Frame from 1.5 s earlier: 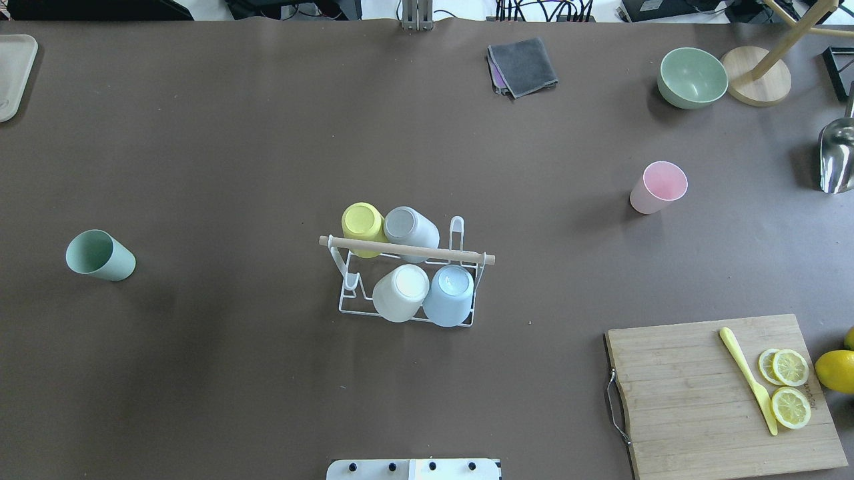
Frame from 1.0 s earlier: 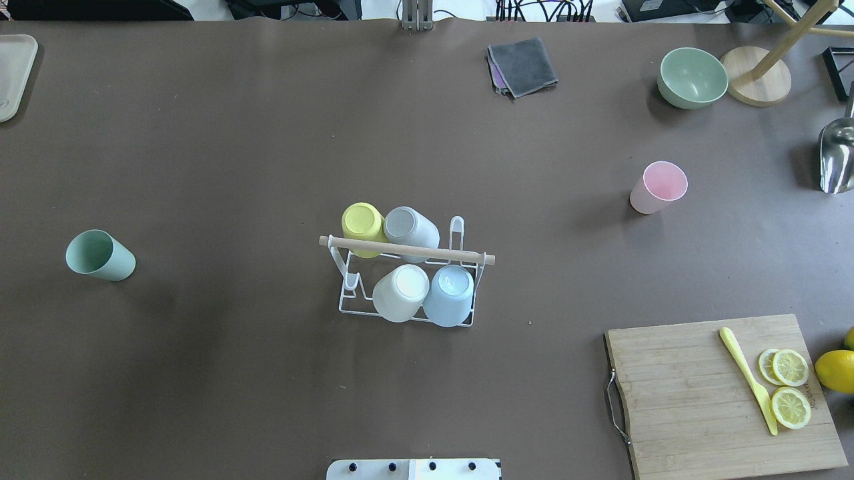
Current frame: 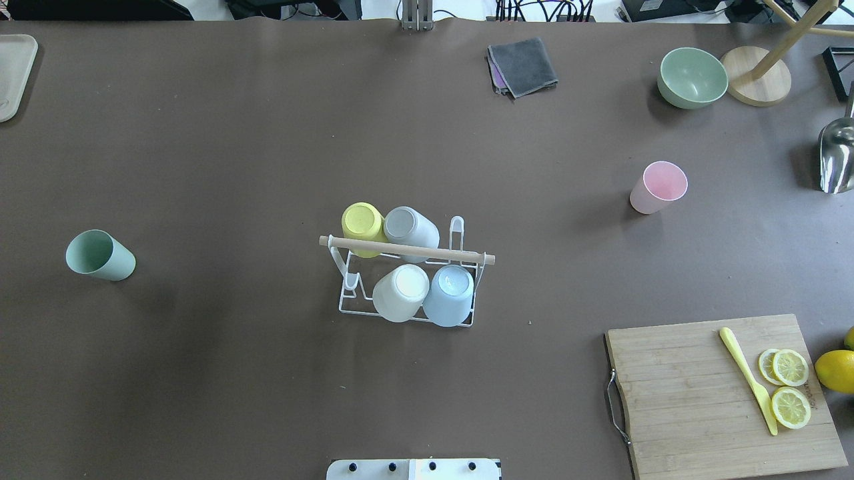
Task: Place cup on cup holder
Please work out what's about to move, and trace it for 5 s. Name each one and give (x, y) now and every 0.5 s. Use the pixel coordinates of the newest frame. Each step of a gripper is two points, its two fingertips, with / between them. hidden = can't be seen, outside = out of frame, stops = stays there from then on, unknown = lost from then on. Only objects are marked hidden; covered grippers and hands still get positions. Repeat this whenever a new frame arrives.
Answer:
left gripper: outside outside outside outside outside outside outside outside (90, 155)/(45, 120) (110, 179)/(65, 144) (114, 197)/(69, 162)
right gripper: outside outside outside outside outside outside outside outside (759, 104)/(806, 74) (708, 99)/(756, 69) (663, 112)/(712, 83)

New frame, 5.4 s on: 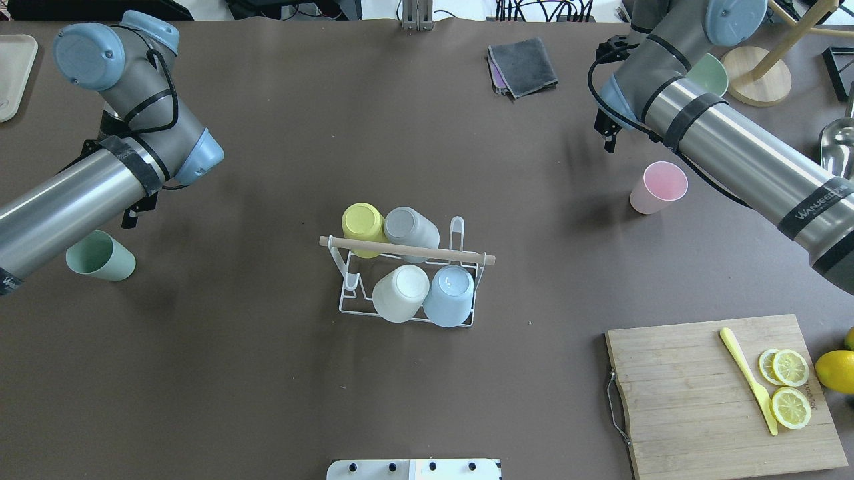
mint green cup: (100, 255) (100, 255) (100, 255) (100, 255) hidden hidden hidden (112, 189) (132, 165) (148, 146) (150, 133)
left gripper: (116, 211)/(71, 176) (119, 230)/(74, 195) (122, 249)/(77, 214) (124, 264)/(79, 230) (124, 270)/(82, 238) (124, 256)/(85, 225) (125, 230)/(90, 198) (128, 205)/(96, 172) (150, 180)/(117, 149) (166, 162)/(134, 129) (174, 151)/(136, 120)
right gripper: (647, 123)/(697, 93) (643, 132)/(692, 103) (638, 142)/(688, 113) (635, 153)/(685, 124) (635, 170)/(685, 140) (636, 182)/(685, 153) (637, 191)/(685, 162) (638, 199)/(685, 171) (640, 199)/(680, 173) (643, 193)/(678, 169) (647, 154)/(681, 130)

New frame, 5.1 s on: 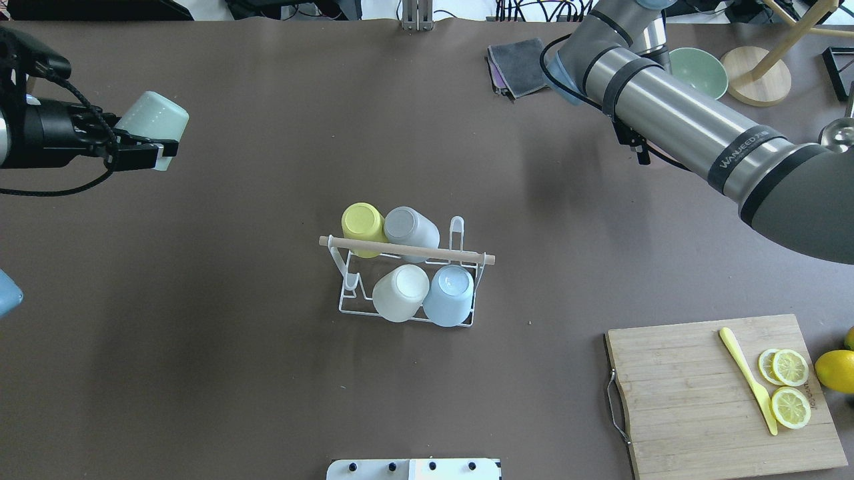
mint green cup: (151, 131) (187, 137) (214, 179) (252, 216) (292, 251) (331, 283) (335, 274) (340, 264) (343, 257) stops
pink cup: hidden (658, 87) (658, 65) (635, 76) (607, 95) (579, 114) (548, 121) (518, 128) (473, 140) (446, 163) (441, 183)
left gripper: (176, 148)/(136, 119) (216, 155)/(162, 130) (245, 193)/(184, 180) (282, 230)/(223, 216) (321, 265)/(265, 247) (358, 298)/(306, 275) (362, 288)/(310, 266) (365, 279)/(313, 256) (369, 272)/(319, 249) stops
right gripper: (647, 147)/(682, 123) (642, 102)/(677, 79) (635, 71)/(672, 47) (608, 82)/(646, 57) (577, 102)/(614, 75) (545, 122)/(583, 94) (517, 125)/(552, 100) (489, 129)/(521, 106) (446, 140)/(478, 118) (422, 165)/(453, 140) (418, 188)/(448, 158)

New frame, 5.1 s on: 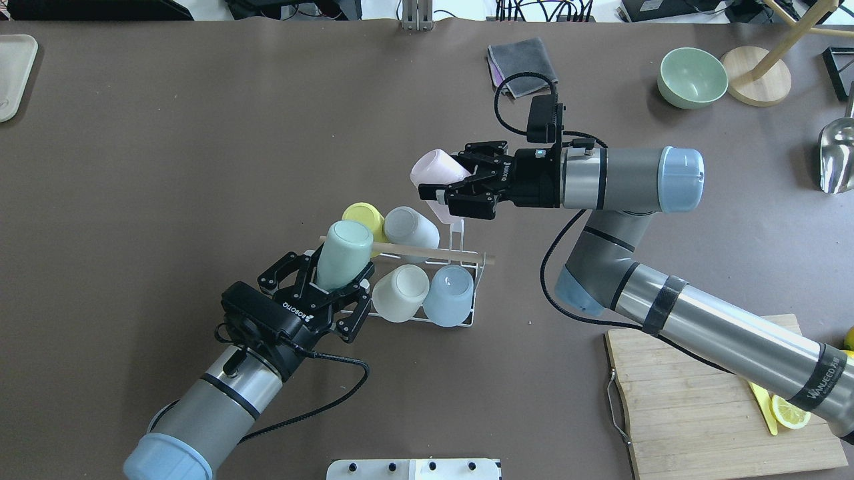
mint green cup: (344, 256) (345, 258) (349, 268) (355, 280) stops
pink cup: (442, 185) (444, 193) (445, 194) (444, 198) (443, 207) (447, 215) (452, 229) (455, 237) stops
left gripper: (370, 271)/(320, 248) (372, 273)/(321, 248) (376, 276)/(322, 246) (374, 271)/(318, 240) (357, 239)/(303, 207) (306, 203)/(262, 172) (199, 174)/(175, 151) (136, 156)/(124, 139) outside outside outside
right gripper: (419, 191)/(448, 160) (422, 199)/(451, 167) (422, 199)/(451, 167) (422, 203)/(451, 171) (421, 212)/(450, 179) (428, 215)/(453, 181) (437, 213)/(455, 176) (455, 195)/(470, 157) (487, 152)/(505, 118) (546, 93)/(576, 69) (589, 86)/(620, 70)

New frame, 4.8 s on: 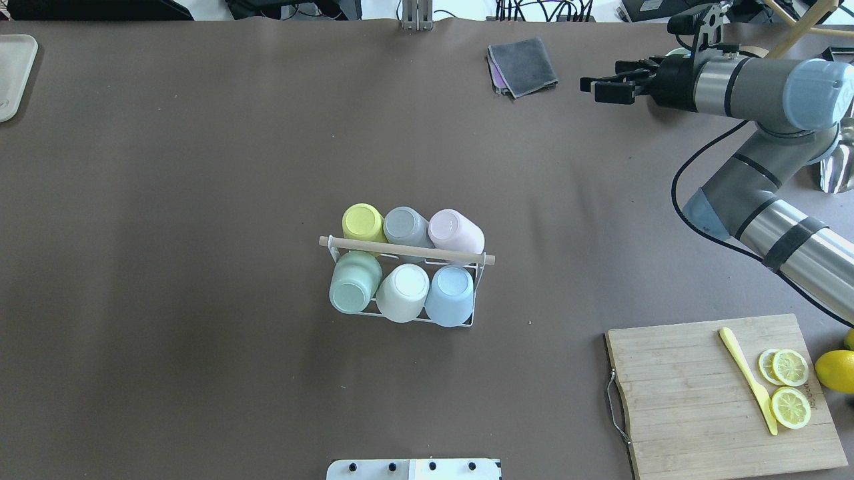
right gripper: (580, 85)/(615, 67) (601, 88)/(629, 76) (653, 114)/(667, 96) (715, 136)/(717, 112) (753, 144)/(750, 120) outside outside outside outside outside outside

